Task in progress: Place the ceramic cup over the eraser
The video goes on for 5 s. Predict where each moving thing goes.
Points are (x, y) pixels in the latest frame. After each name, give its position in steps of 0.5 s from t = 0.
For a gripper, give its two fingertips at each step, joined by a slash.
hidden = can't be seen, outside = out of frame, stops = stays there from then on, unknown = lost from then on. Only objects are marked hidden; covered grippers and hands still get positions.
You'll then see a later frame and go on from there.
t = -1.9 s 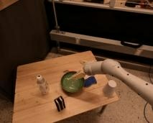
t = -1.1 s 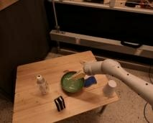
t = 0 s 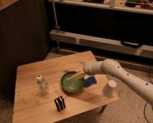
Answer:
robot's right gripper: (72, 75)/(79, 61) (74, 73)/(81, 59) (80, 68)/(88, 52) (81, 69)/(88, 54) (87, 76)/(93, 62) (96, 77)/(103, 63) (98, 81)/(104, 68) (101, 86)/(107, 73) (101, 86)/(107, 73) (101, 85)/(107, 73) (107, 84)/(114, 72)

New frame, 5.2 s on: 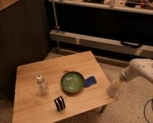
white cup: (114, 89) (114, 88) (115, 88) (115, 87) (114, 85) (111, 78) (97, 78) (88, 81) (88, 81) (78, 83) (69, 85)
robot's right gripper: (112, 85)/(120, 74) (115, 86)/(121, 75) (114, 85)/(116, 80) (116, 84)/(116, 83) (115, 82)/(115, 82) (111, 74)/(112, 73) (98, 74)/(98, 73) (89, 77)/(89, 76) (89, 77)/(89, 76) (81, 79)/(80, 78) (66, 90)/(65, 89)

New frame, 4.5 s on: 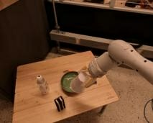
white cup: (78, 83) (69, 85) (59, 87) (53, 89) (59, 92) (60, 96) (57, 99) (56, 98) (57, 97) stops
robot's right gripper: (81, 79)/(80, 78) (66, 90)/(65, 89) (48, 92)/(47, 91) (52, 84)/(51, 83) (57, 86)/(56, 85) (58, 91)/(57, 90) (55, 94)/(54, 93) (54, 92)/(53, 91) (54, 92)/(53, 91) (58, 96)/(52, 87) (60, 100)/(51, 85)

